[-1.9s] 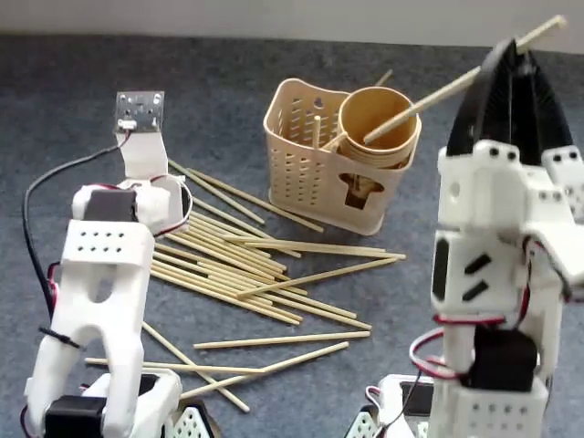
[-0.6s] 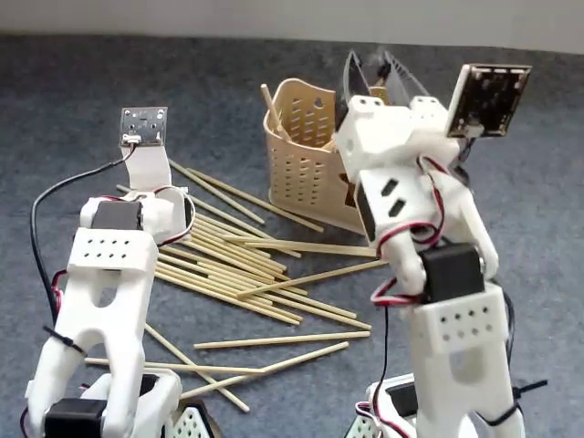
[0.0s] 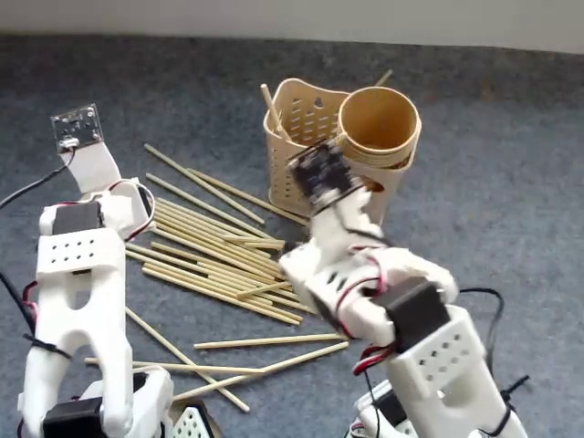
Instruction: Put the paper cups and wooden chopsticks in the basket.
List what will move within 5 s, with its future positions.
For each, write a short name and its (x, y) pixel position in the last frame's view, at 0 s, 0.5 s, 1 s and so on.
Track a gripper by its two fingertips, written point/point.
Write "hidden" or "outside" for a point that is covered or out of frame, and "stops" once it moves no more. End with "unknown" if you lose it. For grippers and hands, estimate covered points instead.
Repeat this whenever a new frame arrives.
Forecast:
wooden chopstick: (283, 340) (282, 341) (280, 341) (297, 347) (300, 307) (295, 210) (311, 121) (330, 74) (309, 116) (285, 123) (290, 134)
wooden chopstick: (261, 371) (261, 371) (261, 371) (245, 398) (237, 412) stops
left gripper: (108, 228)/(135, 219) (106, 221)/(133, 209) (104, 213)/(130, 199) (104, 212)/(130, 197) (104, 212)/(130, 197) (104, 212)/(130, 197) (104, 212)/(130, 197) (104, 212)/(130, 197) (104, 212)/(130, 197) (108, 214)/(134, 203) (131, 225)/(153, 230)
right gripper: (287, 248)/(310, 234) (279, 297)/(297, 278) (272, 346)/(284, 323) (279, 349)/(285, 335) (286, 306)/(292, 297) (286, 207)/(294, 201) (303, 95)/(314, 93) (327, 19)/(343, 19) (318, 65)/(349, 60) (321, 124)/(355, 115) (339, 176)/(370, 170)

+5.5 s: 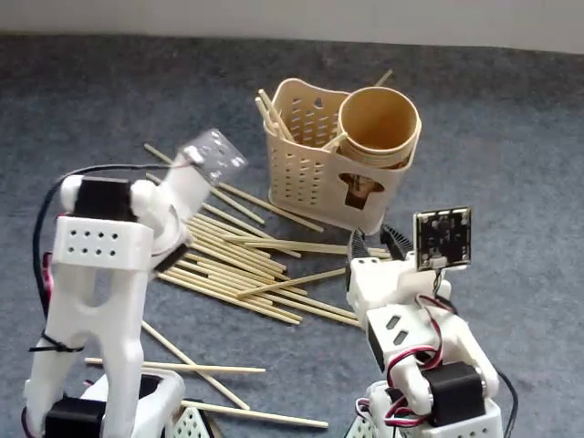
wooden chopstick: (295, 144) (295, 144) (295, 144) (295, 144) (295, 144) (295, 144) (295, 144) (295, 144) (295, 144) (303, 151) (308, 155)
wooden chopstick: (175, 366) (175, 366) (175, 366) (175, 366) hidden hidden hidden (271, 59) (281, 62) (295, 104) (297, 131)
left gripper: (153, 235)/(173, 257) (206, 293)/(211, 322) (228, 333)/(232, 359) (237, 340)/(240, 361) (231, 302)/(234, 316) (225, 263)/(228, 270) (241, 151)/(248, 155) (254, 43)/(264, 44) (270, 1)/(282, 1) (277, 20)/(297, 24) (243, 61)/(264, 69)
right gripper: (357, 229)/(384, 225) (372, 226)/(397, 224) (383, 224)/(409, 224) (391, 223)/(415, 224) stops

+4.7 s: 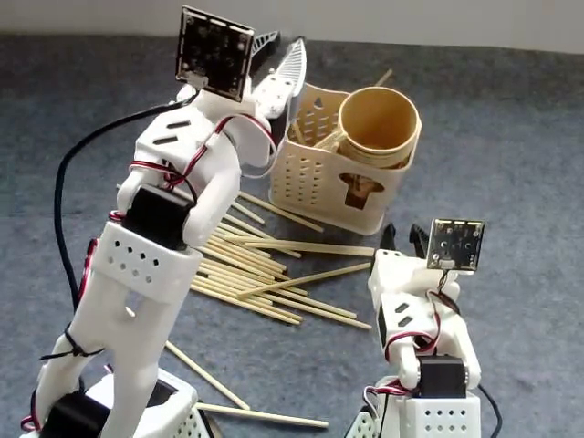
wooden chopstick: (182, 355) (182, 355) (182, 355) (182, 355) (182, 354) (182, 353) (182, 353) (182, 353) (182, 353) (181, 358) (187, 325)
wooden chopstick: (237, 412) (237, 412) (237, 412) (237, 412) (237, 412) (237, 412) (237, 412) (237, 412) (237, 412) (236, 411) (254, 370)
left gripper: (277, 33)/(301, 39) (214, 96)/(238, 102) (142, 184)/(172, 184) (119, 249)/(148, 244) (119, 278)/(146, 271) (119, 308)/(145, 297) (119, 305)/(143, 292) (118, 303)/(142, 288) (124, 322)/(148, 304) (142, 317)/(154, 309) (148, 284)/(157, 279)

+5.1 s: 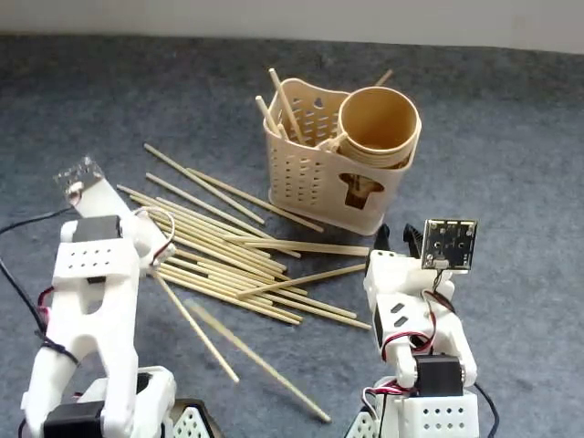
wooden chopstick: (189, 317) (178, 223) (167, 129) (196, 80) (251, 61) (280, 105) (294, 143) (294, 146) hidden hidden (294, 146)
left gripper: (149, 276)/(157, 271) (129, 180)/(138, 173) (110, 83)/(119, 75) (141, 29)/(151, 24) (204, 5)/(217, 4) (246, 23)/(267, 25) (261, 54)/(289, 58) (247, 116)/(272, 127) (243, 206)/(260, 227) (249, 277)/(256, 302) (251, 328)/(252, 355)
right gripper: (383, 224)/(408, 224) (383, 224)/(408, 224) (383, 224)/(408, 224) (383, 224)/(408, 224) (383, 224)/(408, 224) (383, 224)/(408, 224) (392, 224)/(416, 226) (412, 224)/(436, 229) (430, 225)/(452, 231) (445, 223)/(467, 233) (454, 223)/(475, 233)

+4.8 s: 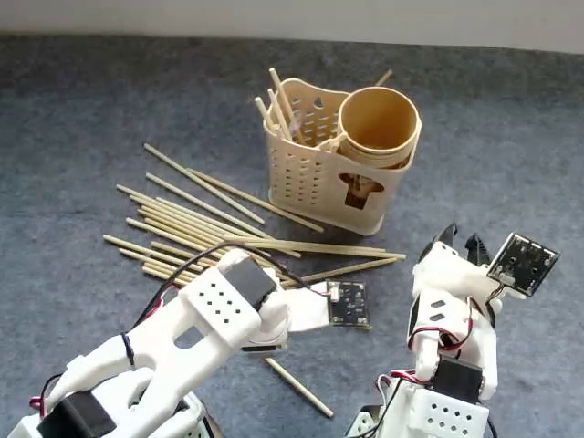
wooden chopstick: (266, 356) (266, 356) (266, 356) hidden (245, 308) (247, 245) (267, 126) (276, 66) (303, 64) (300, 71) hidden
left gripper: (252, 319)/(254, 347) (252, 332)/(253, 358) (255, 337)/(254, 360) (247, 341)/(246, 355) (234, 317)/(234, 325) (243, 240)/(248, 249) (264, 122)/(272, 127) (270, 51)/(284, 55) (298, 52)/(310, 57) (294, 71)/(320, 79) (283, 97)/(313, 106)

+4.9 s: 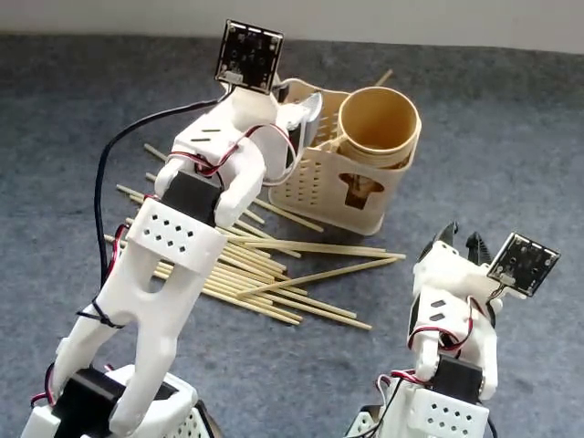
wooden chopstick: (318, 276) (318, 276) (318, 276) (318, 276) (318, 276) (317, 275) (313, 266) (306, 260) (297, 268) (293, 246) (296, 201)
left gripper: (288, 86)/(319, 94) (261, 142)/(288, 153) (246, 228)/(268, 244) (258, 265)/(277, 285) (277, 269)/(294, 290) (295, 265)/(309, 286) (301, 256)/(312, 274) (304, 255)/(310, 264) (296, 263)/(301, 272) (291, 243)/(297, 251) (291, 200)/(299, 207)

